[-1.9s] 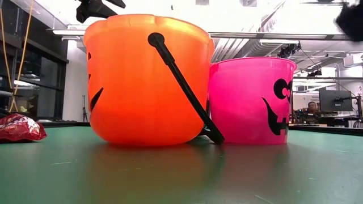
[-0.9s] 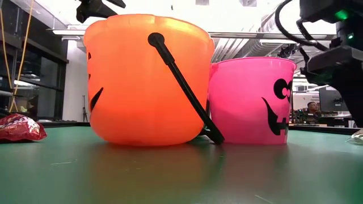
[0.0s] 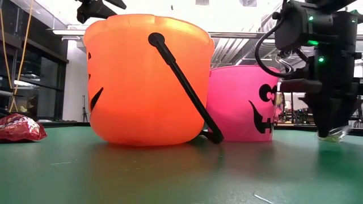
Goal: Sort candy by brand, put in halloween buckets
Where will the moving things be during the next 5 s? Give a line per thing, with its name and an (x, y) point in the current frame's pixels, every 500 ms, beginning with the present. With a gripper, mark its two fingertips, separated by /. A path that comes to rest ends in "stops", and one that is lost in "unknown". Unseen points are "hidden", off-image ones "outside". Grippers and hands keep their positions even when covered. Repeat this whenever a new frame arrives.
green candy in clear wrapper: (333, 134) (330, 77) hidden hidden hidden hidden hidden hidden hidden hidden hidden
orange wrapped candy: hidden hidden hidden hidden hidden hidden hidden hidden hidden (346, 113) (307, 65)
robot's left gripper: (122, 11)/outside (122, 11)/outside (122, 11)/outside (122, 11)/outside outside (120, 2)/outside outside outside outside outside outside
robot's right gripper: (325, 138)/(333, 137) (327, 80)/(327, 80) (246, 57)/(248, 59) (298, 50)/(308, 59) outside outside outside (327, 50)/(327, 50) (356, 115)/outside (362, 137)/outside (328, 92)/(328, 92)

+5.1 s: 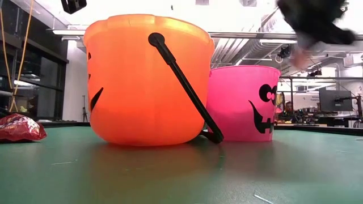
robot's left gripper: outside outside outside outside outside outside outside outside outside (162, 4)/(162, 4) (223, 33)/(223, 31)
robot's right gripper: (294, 65)/(294, 65) (233, 55)/(236, 59) (240, 45)/(252, 59) (245, 49)/(256, 61) (244, 49)/(256, 61) (242, 49)/(255, 61) (242, 50)/(255, 61) (243, 50)/(255, 61) (243, 50)/(255, 61) (231, 1)/(240, 20) (231, 4)/(240, 22)

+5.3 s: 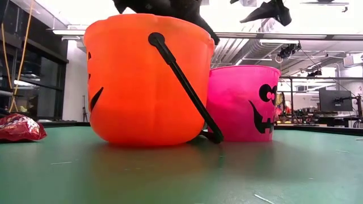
robot's left gripper: (213, 42)/(218, 30) outside (127, 4)/outside (128, 6)/outside (128, 6)/outside (127, 4)/outside (127, 3)/outside (126, 5)/outside (125, 5)/outside (125, 5)/outside (124, 7)/outside
robot's right gripper: (231, 5)/(240, 22) (336, 19)/(345, 42) outside outside outside outside outside outside outside outside (332, 69)/(332, 69)

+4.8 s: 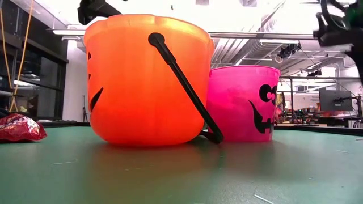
robot's left gripper: (124, 7)/outside (124, 7)/outside (123, 6)/outside outside outside outside outside outside outside stops
robot's right gripper: outside (262, 49)/(262, 49) (234, 51)/(241, 58) (228, 26)/(238, 41) (229, 32)/(239, 45) (228, 34)/(239, 47) stops

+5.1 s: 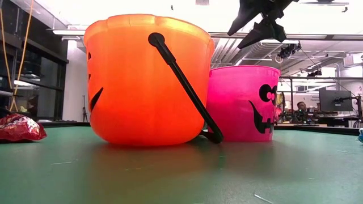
light blue wrapped candy: hidden hidden hidden hidden (202, 2) (222, 35) hidden hidden hidden hidden hidden
robot's left gripper: outside outside outside outside outside (225, 19)/(226, 15) (205, 21)/(208, 1) (145, 11)/outside (139, 16)/outside (140, 22)/(144, 6) (140, 22)/(144, 6)
robot's right gripper: (229, 36)/(239, 48) (229, 36)/(239, 48) (229, 36)/(239, 48) (228, 34)/(238, 47) outside/(219, 4) outside/(220, 5) outside/(229, 10) outside outside outside outside

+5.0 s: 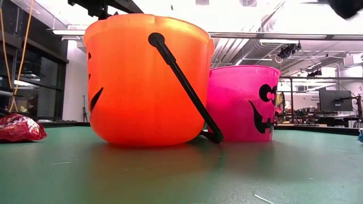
red candy bag: (20, 128) (20, 128) (20, 128) (20, 128) (20, 128) (22, 126) (40, 93) (104, 2) hidden hidden hidden
robot's left gripper: (140, 22)/(144, 6) (140, 20)/(144, 3) (140, 14)/outside (92, 23)/outside (24, 76)/outside (25, 116)/(1, 112) (33, 75)/(31, 74) outside (136, 15)/outside (115, 5)/outside (117, 12)/outside
robot's right gripper: outside outside (161, 11)/(166, 26) (222, 18)/(225, 29) (275, 28)/(283, 37) (281, 37)/(290, 47) (280, 36)/(289, 46) (274, 34)/(283, 44) (292, 41)/(304, 51) outside outside

